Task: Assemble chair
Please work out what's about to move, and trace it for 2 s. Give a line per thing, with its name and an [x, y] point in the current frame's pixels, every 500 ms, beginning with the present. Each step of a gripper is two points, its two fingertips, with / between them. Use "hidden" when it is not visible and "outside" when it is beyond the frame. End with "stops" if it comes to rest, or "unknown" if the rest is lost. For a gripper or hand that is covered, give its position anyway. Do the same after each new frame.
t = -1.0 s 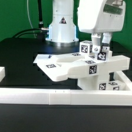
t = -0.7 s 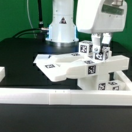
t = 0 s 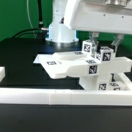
white tagged cube nut: [105, 54] [103, 55] [102, 55] stops
white chair assembly: [89, 67] [90, 67] [91, 67] stops
gripper: [99, 52]/[109, 52] [96, 51]/[108, 53] [90, 51]/[114, 54] [87, 37]/[115, 40] [87, 38]/[115, 41]

